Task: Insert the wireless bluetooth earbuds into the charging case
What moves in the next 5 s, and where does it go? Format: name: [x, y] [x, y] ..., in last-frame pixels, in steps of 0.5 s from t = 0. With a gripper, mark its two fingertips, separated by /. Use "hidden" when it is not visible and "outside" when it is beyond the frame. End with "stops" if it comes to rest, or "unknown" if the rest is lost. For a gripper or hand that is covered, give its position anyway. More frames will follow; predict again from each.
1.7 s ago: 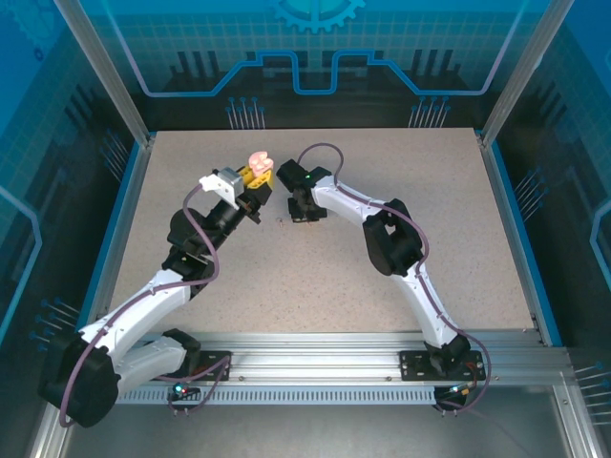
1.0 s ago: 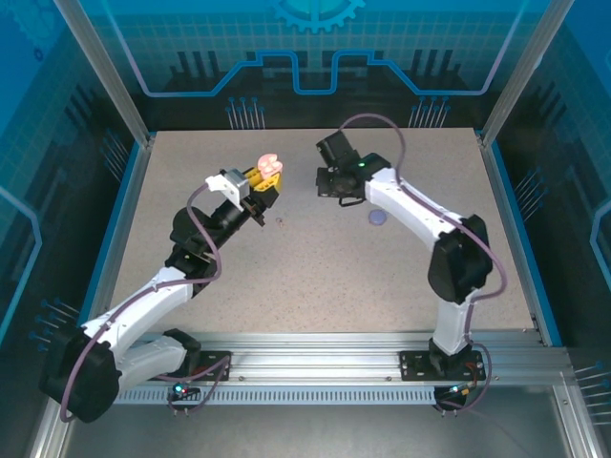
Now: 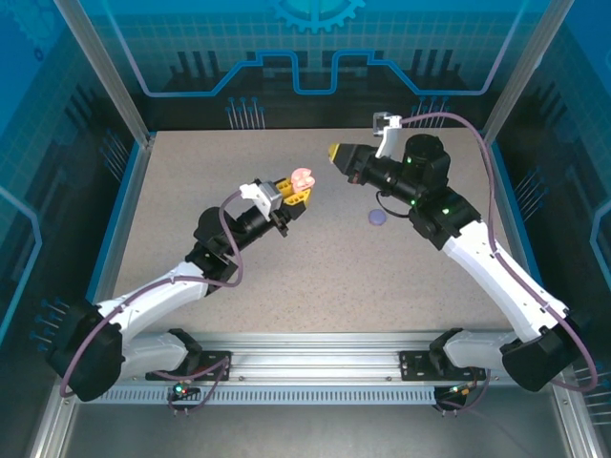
pink earbud: [330, 159] [322, 167] [314, 174] [312, 176] [311, 176] [312, 177] [312, 177] [313, 177] [312, 177] [311, 176] [305, 171]
robot's right gripper: [333, 147]/[336, 148] [320, 160]/[322, 159] [318, 162]/[319, 161] [315, 164]/[317, 164] [317, 166]/[318, 165] [319, 165]/[322, 165] [316, 165]/[318, 164] [319, 169]/[320, 169] [318, 173]/[321, 173] [316, 175]/[332, 173] [351, 166]/[370, 167]

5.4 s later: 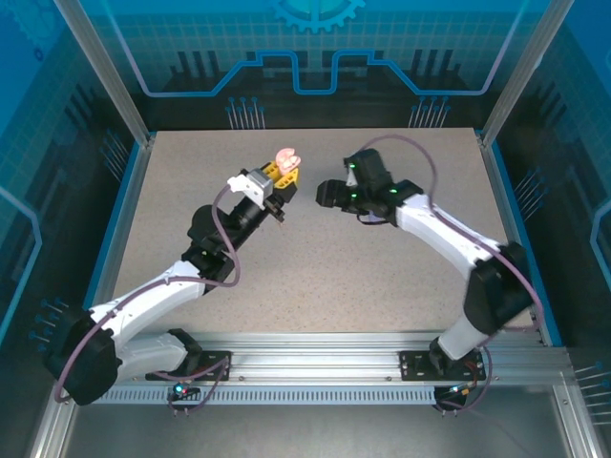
pink charging case: [287, 160] [262, 150] [255, 148] stops
pink earbud: [293, 161] [268, 151] [260, 149] stops
robot's left gripper: [288, 163]/[295, 168] [260, 151]/[267, 155] [252, 149]/[260, 153] [252, 149]/[259, 153] [252, 150]/[259, 153] [252, 150]/[259, 153] [253, 150]/[260, 154] stops
robot's right gripper: [321, 195]/[342, 200] [279, 207]/[295, 206] [275, 221]/[288, 218] [275, 221]/[285, 219] [275, 222]/[284, 219] [276, 222]/[281, 221] [284, 224]/[287, 223] [302, 232]/[304, 231] [312, 251]/[316, 249] stops

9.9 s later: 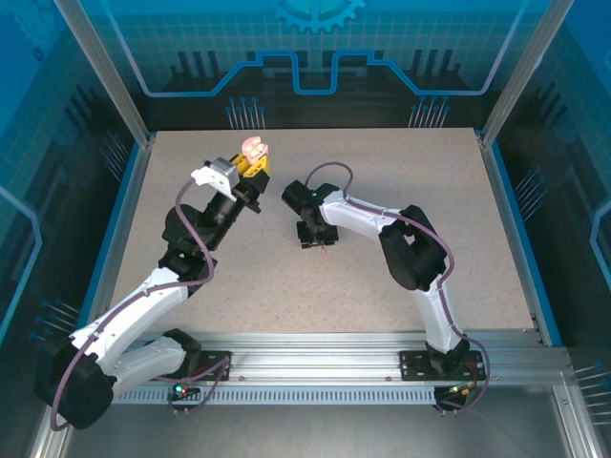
pink charging case: [254, 150] [254, 150] [254, 150] [254, 150] [255, 151] [265, 157] [284, 165] [304, 173] stops
pink earbud: [260, 151] [260, 151] [260, 151] [260, 151] [261, 152] [271, 159] [290, 167] [309, 176] [309, 177] hidden hidden
pink earbud: [323, 249] [324, 251] [323, 251] [323, 251] [323, 251] hidden hidden [320, 157] [303, 171] [299, 176] [300, 175]
robot's left gripper: [257, 153]/[263, 156] [257, 153]/[263, 156] [257, 153]/[263, 156] [257, 153]/[263, 156] [258, 153]/[264, 157] [268, 160]/[274, 165] [292, 173]/[298, 179] [306, 176]/[311, 181] stops
robot's right gripper: [311, 245]/[323, 243] [316, 251]/[327, 247] [317, 249]/[326, 246] [317, 249]/[323, 247] [320, 247]/[323, 246] [333, 196]/[335, 196] [362, 144]/[364, 144] [325, 147]/[327, 146] [306, 162]/[308, 161] [304, 169]/[306, 167] [306, 171]/[307, 170]

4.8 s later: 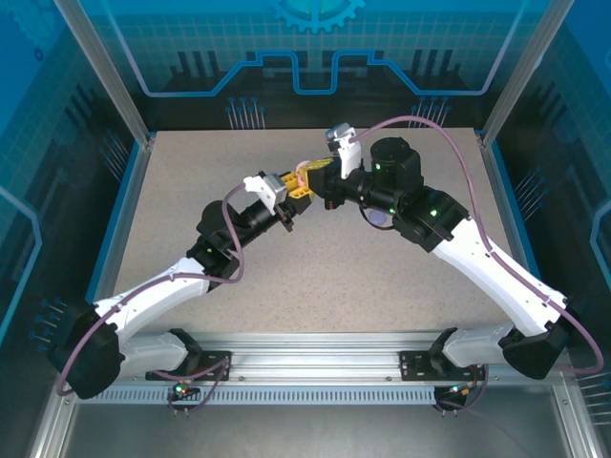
pink charging case: [305, 174] [305, 174] [305, 174] [306, 175] [311, 179] [315, 183] [317, 186] [315, 198] [311, 219] [320, 219] hidden
robot's left gripper: [309, 176]/[313, 182] [308, 176]/[313, 182] [308, 176]/[313, 182] [308, 176]/[313, 182] [310, 178]/[315, 184] [316, 183]/[321, 189] [320, 188]/[325, 193] [315, 198]/[319, 203] [309, 222]/[313, 225] [320, 220]/[325, 221] [326, 221]/[331, 221]
robot's right gripper: [306, 170]/[307, 169] [303, 172]/[306, 169] [299, 173]/[310, 164] [311, 147]/[329, 137] [298, 143]/[317, 139] [296, 157]/[313, 154] [322, 170]/[341, 166] [366, 197]/[387, 199] [372, 224]/[392, 227] stops

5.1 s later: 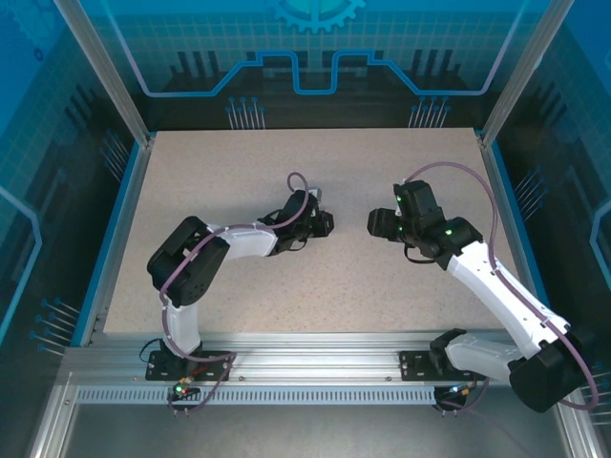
robot's left gripper: [324, 221]/[329, 221] [316, 227]/[321, 226] [311, 229]/[323, 226] [284, 229]/[300, 223] [247, 205]/[278, 198] [217, 205]/[252, 204] [202, 197]/[239, 199] [201, 210]/[236, 213] [203, 217]/[236, 220] [200, 210]/[231, 211] [201, 212]/[232, 213]
robot's right gripper: [374, 220]/[395, 223] [374, 220]/[395, 223] [375, 220]/[395, 223] [376, 218]/[396, 221] [376, 217]/[411, 220] [406, 206]/[445, 211] [432, 209]/[469, 216] [426, 216]/[460, 223] [405, 218]/[438, 218] [401, 212]/[434, 211] [399, 213]/[432, 210]

